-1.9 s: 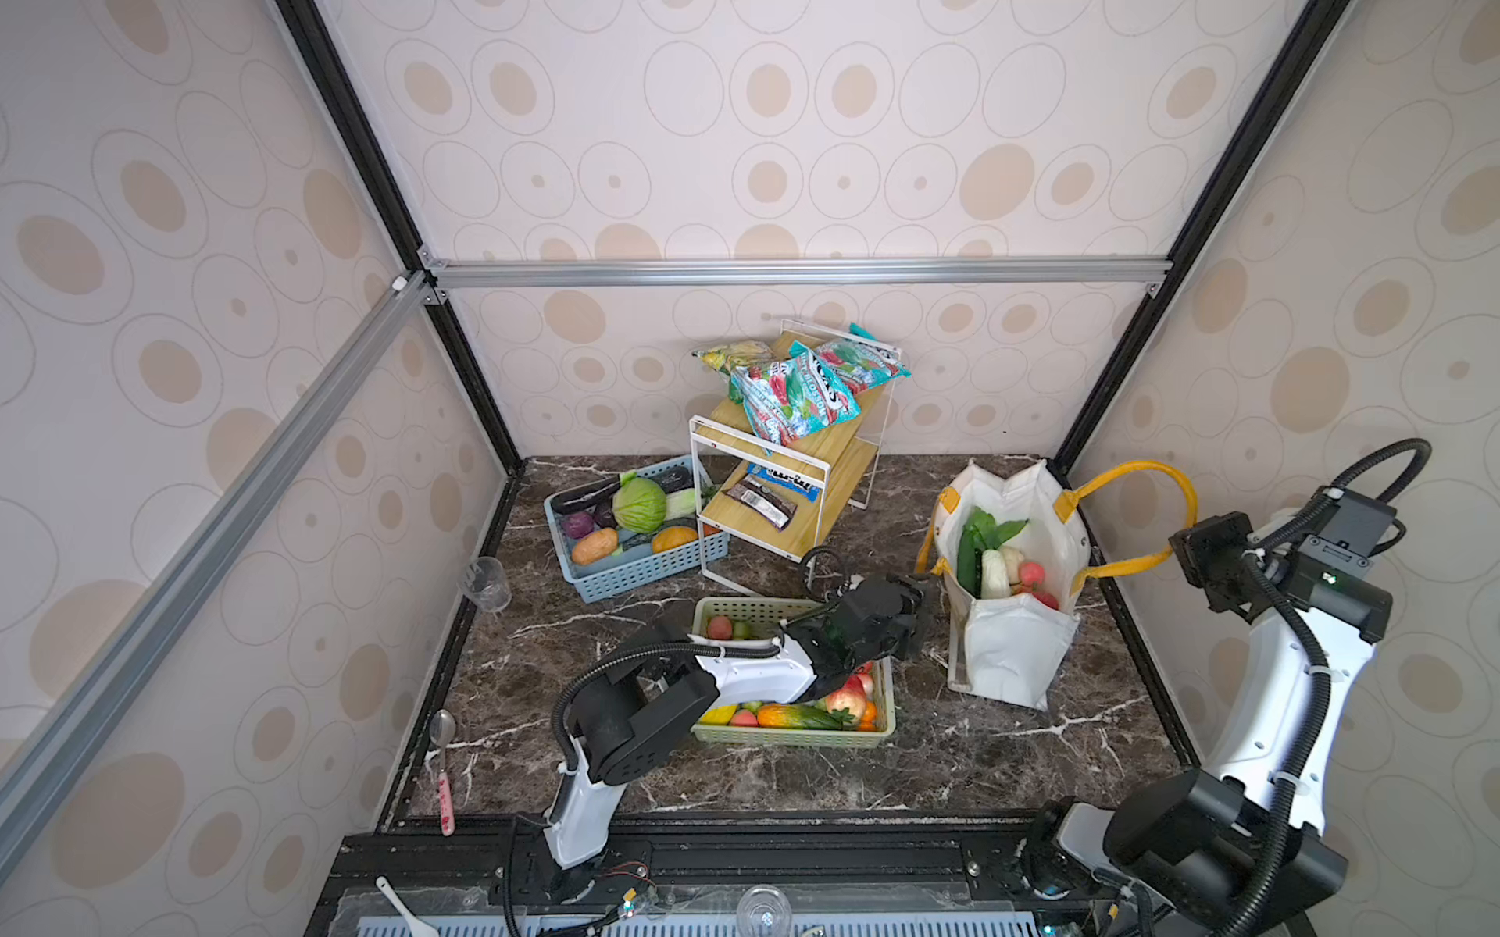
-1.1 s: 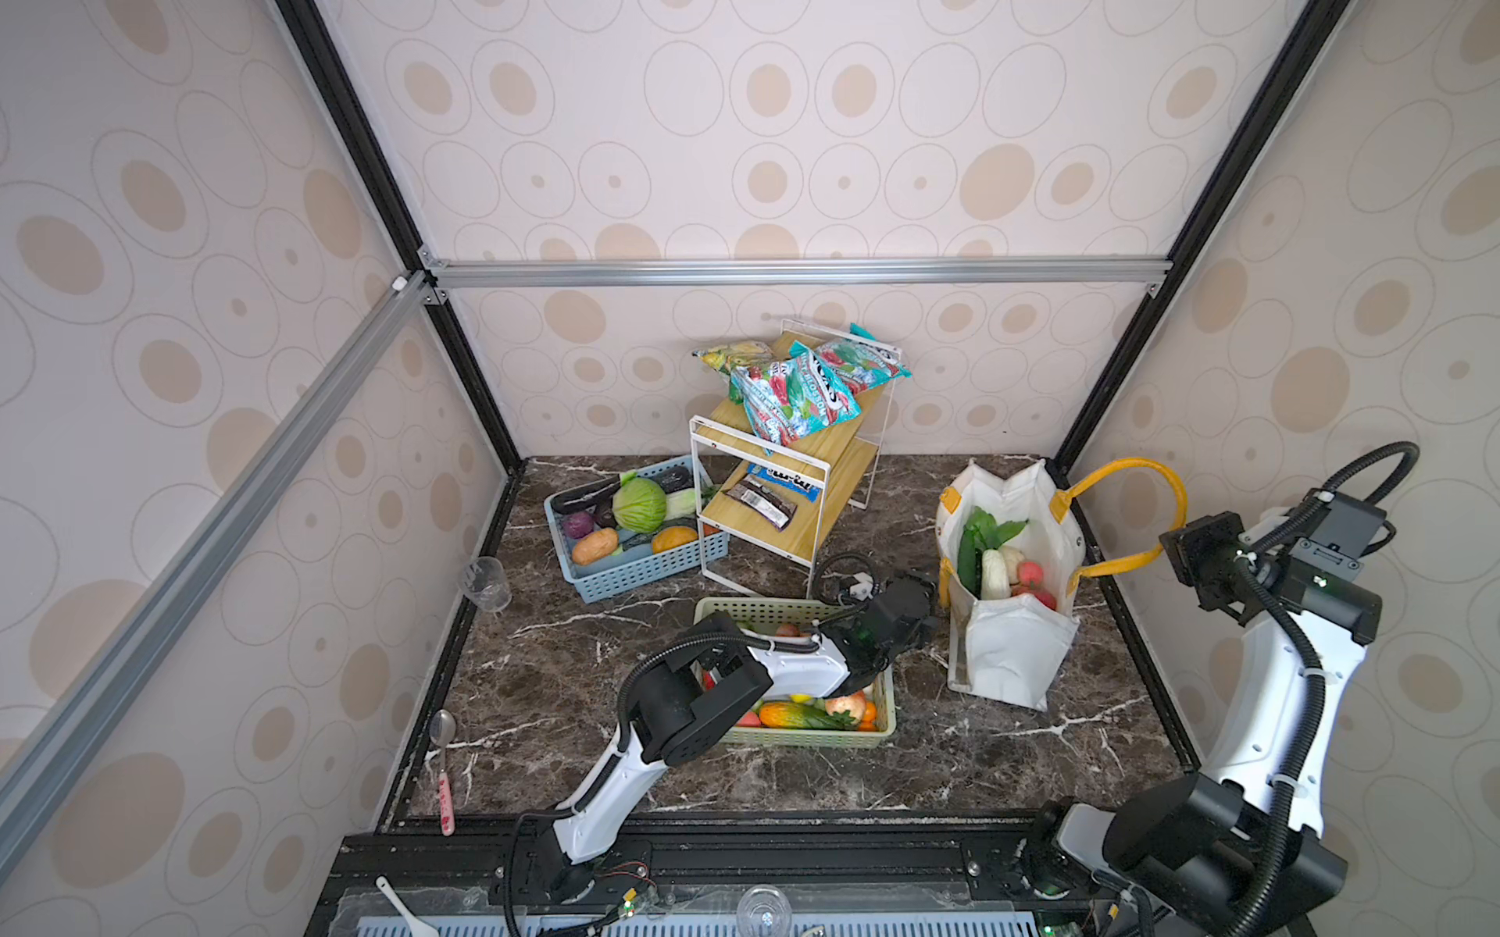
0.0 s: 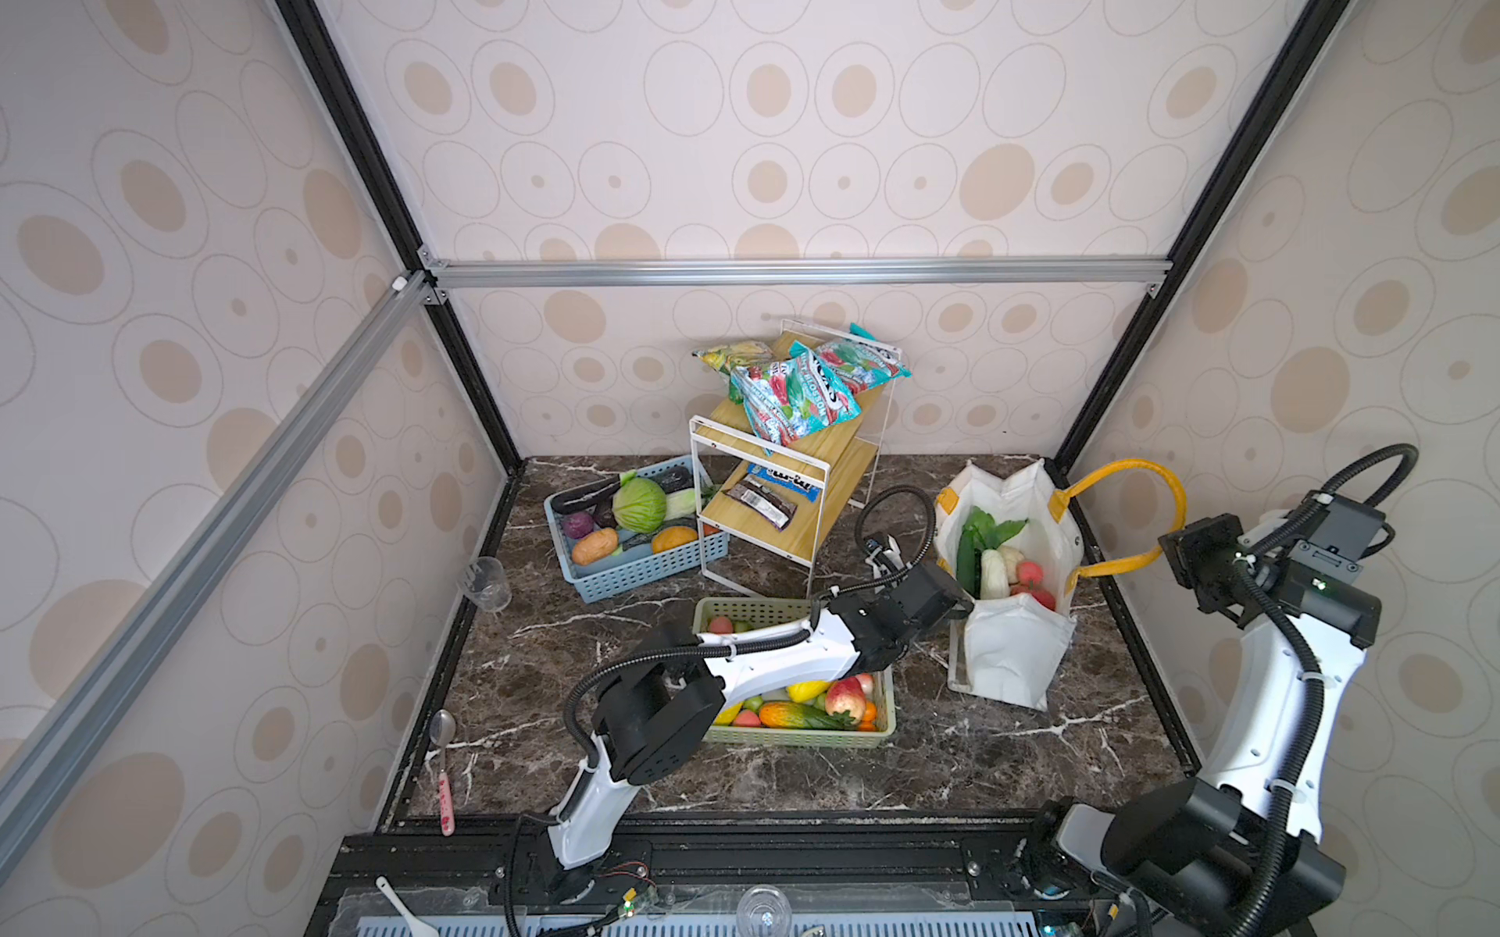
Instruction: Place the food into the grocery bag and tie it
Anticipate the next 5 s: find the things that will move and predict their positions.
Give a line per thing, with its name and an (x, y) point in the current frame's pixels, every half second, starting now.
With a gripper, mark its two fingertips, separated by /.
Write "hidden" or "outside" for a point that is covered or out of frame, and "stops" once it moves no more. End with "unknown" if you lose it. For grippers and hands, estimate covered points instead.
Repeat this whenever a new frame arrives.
white grocery bag with yellow handles: (1012, 579) (1012, 579) (1012, 579) (1008, 579) (1002, 578) (996, 577) (990, 575) (987, 575) (983, 578) (977, 580) (968, 587)
robot's left gripper: (912, 599)/(933, 592) (912, 598)/(942, 599) (916, 578)/(928, 580) (885, 542)/(905, 546) (861, 523)/(906, 529) (864, 501)/(913, 505) (887, 486)/(941, 496) (919, 482)/(969, 499) (914, 473)/(949, 483) (946, 471)/(955, 475) (993, 491)/(996, 494)
robot's right gripper: (1163, 539)/(1165, 543) (1163, 539)/(1164, 543) (1165, 537)/(1166, 540) (1167, 538)/(1168, 541) (1167, 538)/(1169, 542) (1150, 518)/(1152, 522) (1084, 482)/(1087, 485) (1072, 496)/(1075, 500) (1071, 511)/(1073, 513) (1059, 504)/(1061, 507) (1008, 504)/(1010, 507)

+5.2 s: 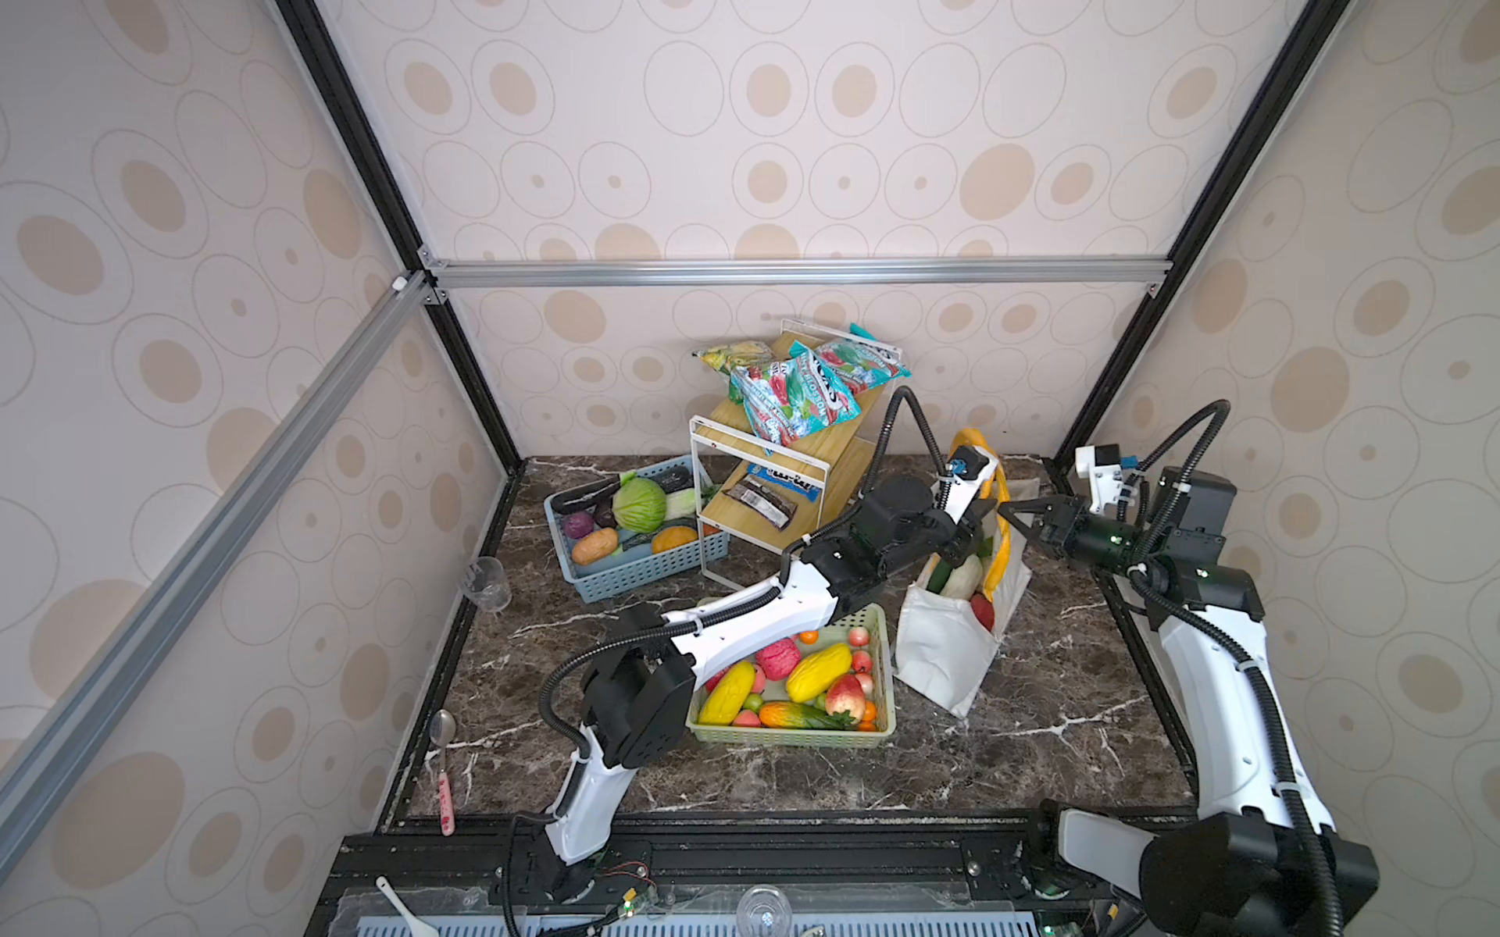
robot's left gripper: (990, 497)/(998, 504) (953, 466)/(983, 490) (961, 406)/(988, 429) (923, 458)/(957, 474) (903, 529)/(950, 533) (855, 570)/(908, 559) (868, 553)/(913, 532) (872, 549)/(914, 527) (887, 524)/(913, 512) (926, 492)/(950, 490) (951, 476)/(984, 479)
robot's right gripper: (1000, 507)/(1002, 510) (986, 518)/(988, 520) (991, 524)/(993, 526) (1003, 520)/(1006, 521) (1027, 514)/(1029, 516) (1048, 509)/(1050, 511) (1044, 504)/(1046, 505) (1045, 503)/(1047, 505) (1083, 506)/(1084, 508) stops

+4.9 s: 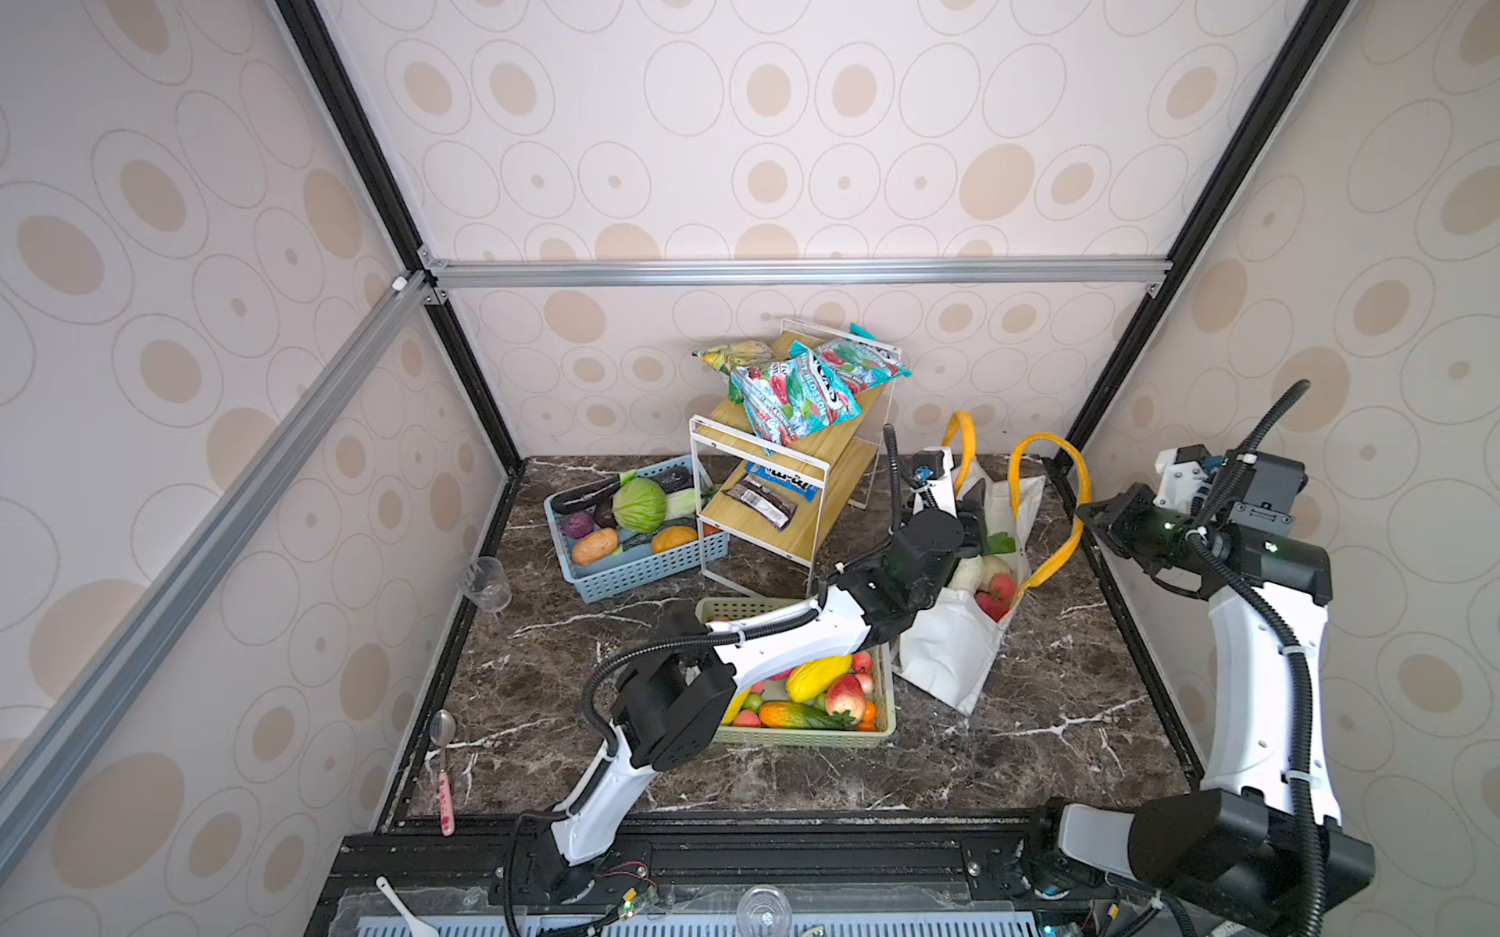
robot's left gripper: (949, 479)/(982, 481) (957, 465)/(984, 471) (978, 462)/(998, 470) (969, 437)/(990, 452) (973, 442)/(991, 457) (977, 458)/(991, 473) (976, 459)/(990, 474) (976, 465)/(989, 479) (977, 467)/(990, 481) stops
robot's right gripper: (1081, 511)/(1082, 513) (1073, 515)/(1075, 517) (1034, 510)/(1035, 512) (993, 517)/(995, 519) (984, 509)/(986, 510) (976, 496)/(980, 500) (1010, 483)/(1018, 489) (982, 440)/(989, 458) (960, 430)/(965, 448) stops

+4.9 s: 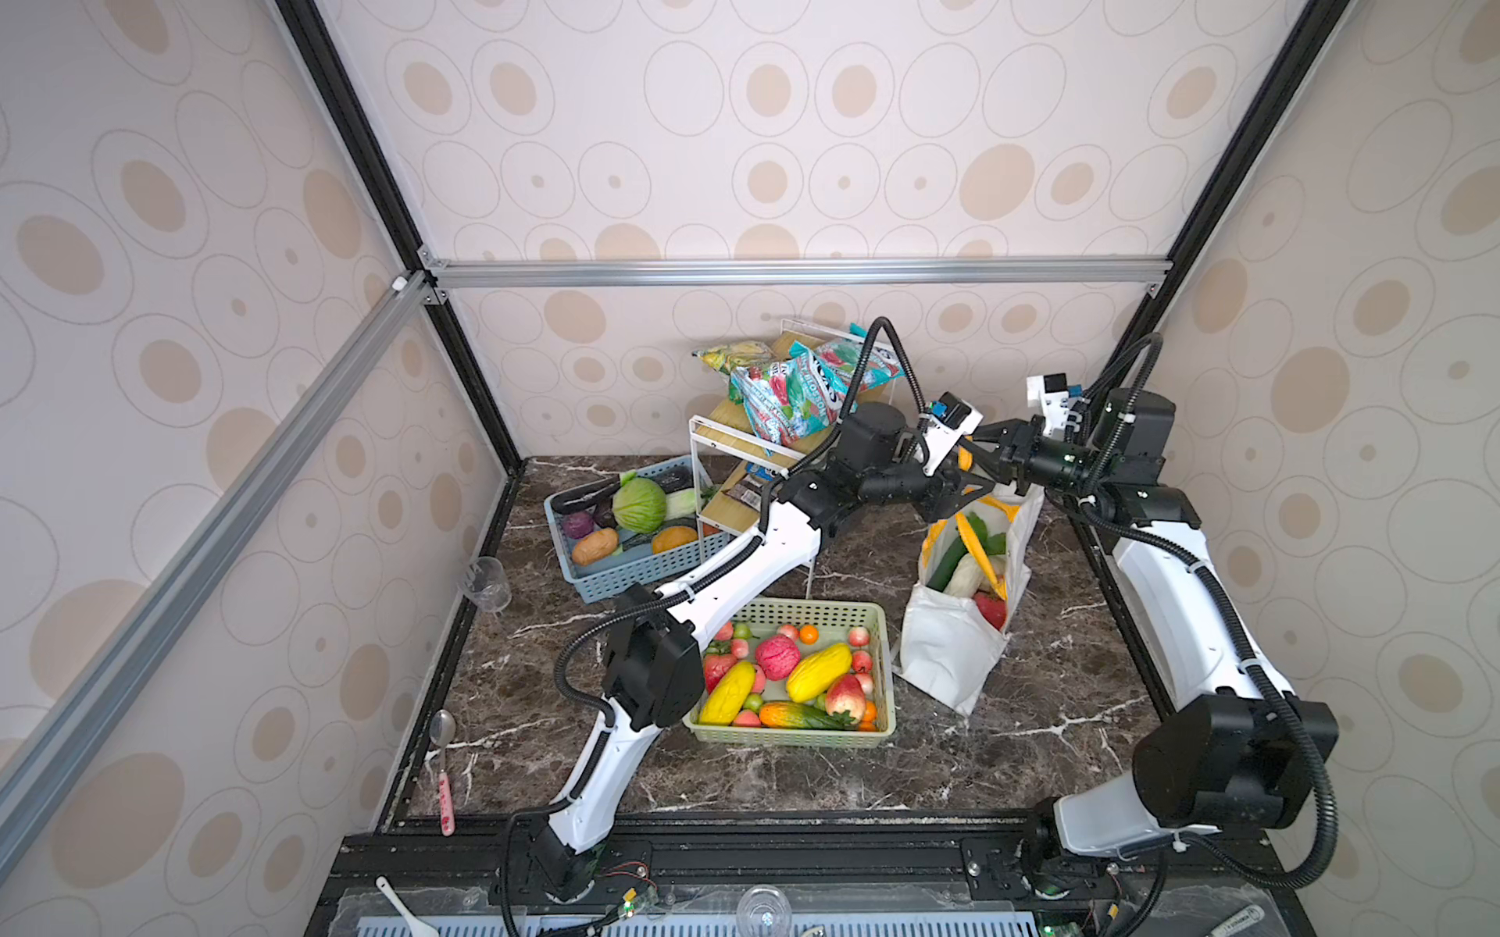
robot's left gripper: (976, 467)/(993, 486) (945, 466)/(978, 494) (905, 476)/(941, 489) (908, 470)/(939, 472) (913, 507)/(952, 506) (923, 511)/(959, 502) (938, 522)/(970, 510) (953, 521)/(968, 513) (965, 490)/(969, 488) (977, 461)/(980, 460) (980, 465)/(983, 464)
robot's right gripper: (955, 435)/(955, 439) (983, 451)/(984, 455) (984, 462)/(985, 465) (985, 467)/(986, 470) (985, 469)/(986, 472) (986, 473)/(987, 476) (985, 477)/(986, 480) (985, 481)/(986, 484) (990, 490)/(992, 492) (992, 497)/(997, 504) (1012, 510)/(1024, 528)

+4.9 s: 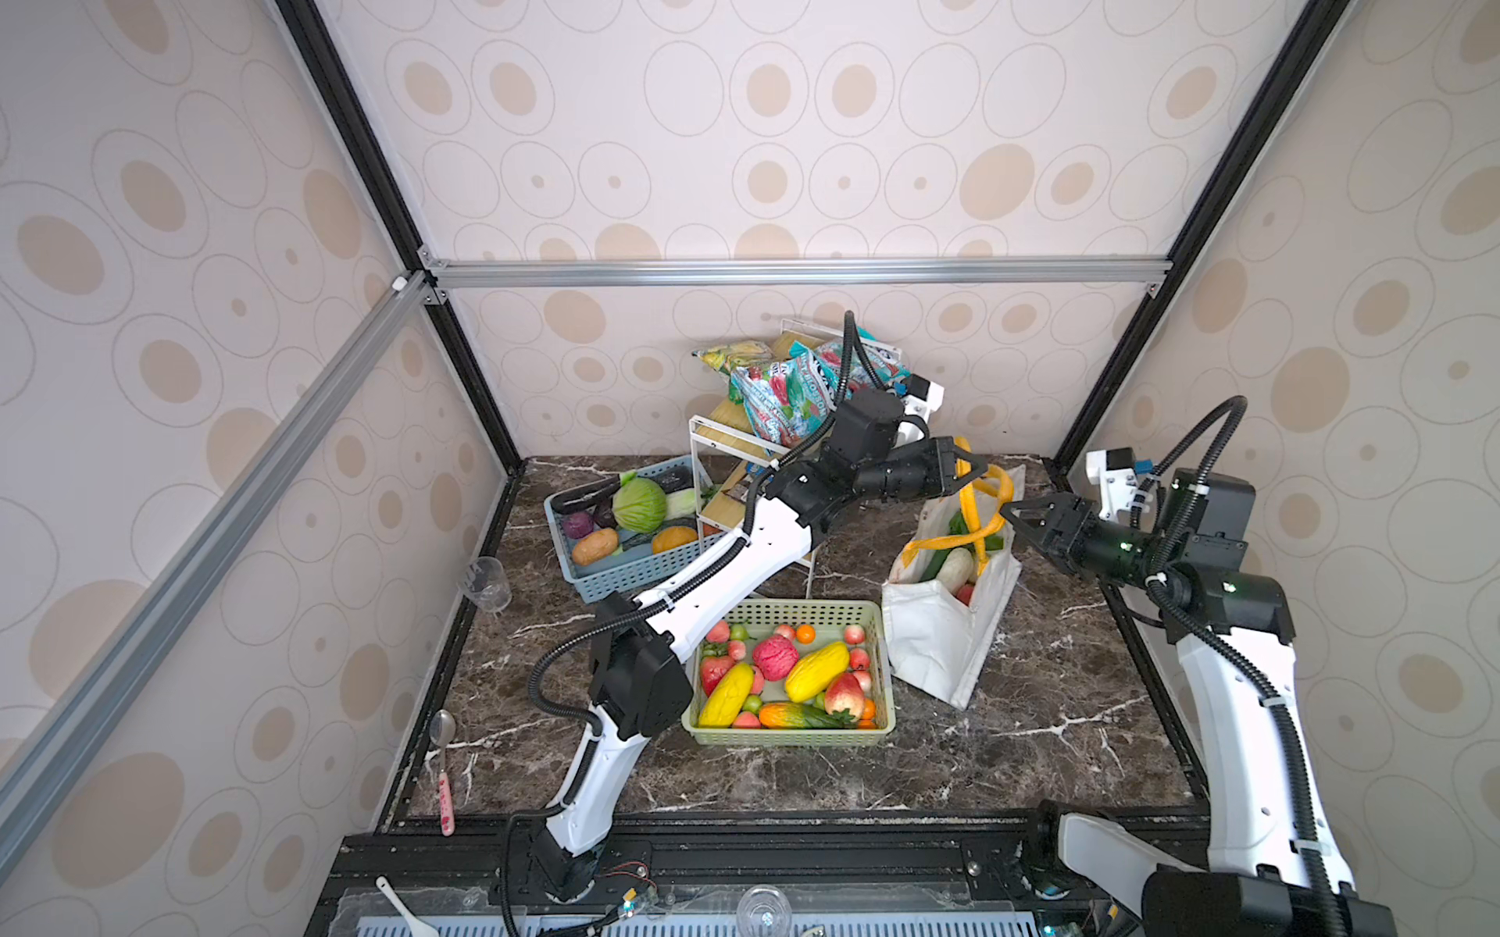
white grocery bag with yellow handles: (952, 583) (952, 583) (952, 585) (952, 597) (949, 604) (961, 623) (954, 612) (947, 602) (941, 593) (933, 586) (929, 581)
robot's right gripper: (1004, 507)/(1016, 524) (1019, 530)/(1026, 543) (967, 528)/(972, 527) (959, 543)/(960, 523) (949, 556)/(946, 526) (943, 575)/(940, 540) (944, 548)/(941, 521) (954, 524)/(950, 505) (952, 521)/(954, 511) (928, 535)/(936, 520) (910, 511)/(923, 493)

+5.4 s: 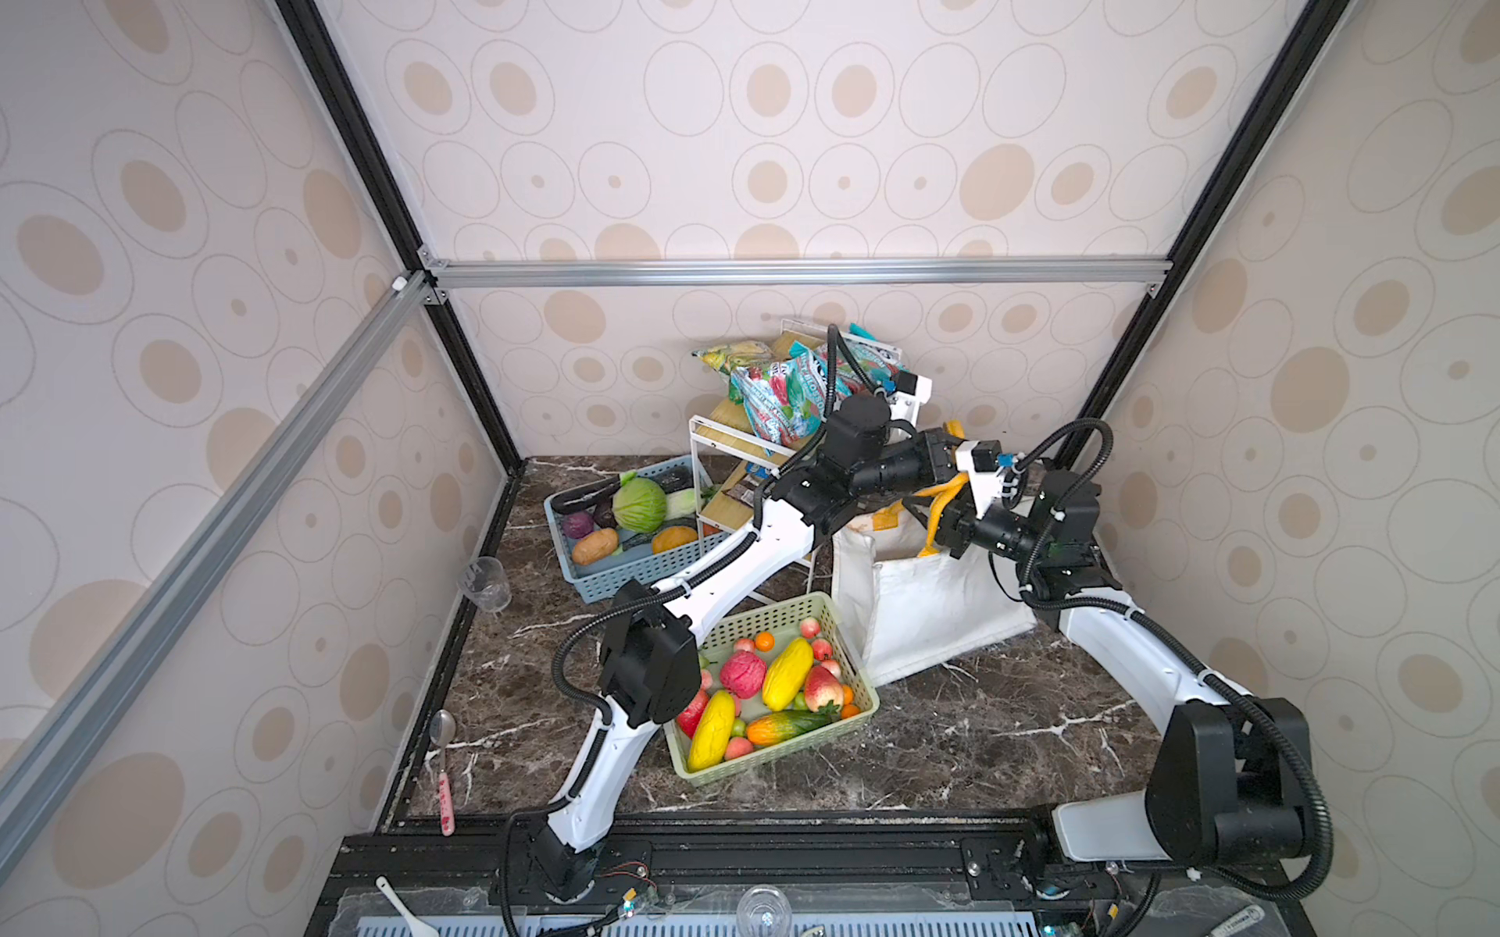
white grocery bag with yellow handles: (928, 579) (941, 594) (958, 589) (975, 583) (986, 586) (1002, 593) (1018, 593) (1029, 595) (1025, 589) (1015, 571) (1005, 555)
robot's left gripper: (982, 453)/(985, 452) (987, 457)/(990, 456) (954, 479)/(958, 479) (914, 544)/(918, 543) (898, 540)/(902, 540) (908, 562)/(912, 561) (872, 568)/(910, 565) (874, 525)/(924, 526) (734, 522)/(798, 517) (567, 612)/(630, 600) (550, 607)/(612, 597)
robot's right gripper: (903, 499)/(912, 489) (955, 513)/(957, 512) (1035, 524)/(1037, 525) (1057, 531)/(1059, 534) (1075, 539)/(1077, 541) (1084, 577)/(1085, 580) (1123, 555)/(1134, 579) (1142, 528)/(1178, 579) (1068, 574)/(1128, 612) (993, 578)/(1054, 595) (971, 563)/(1031, 571)

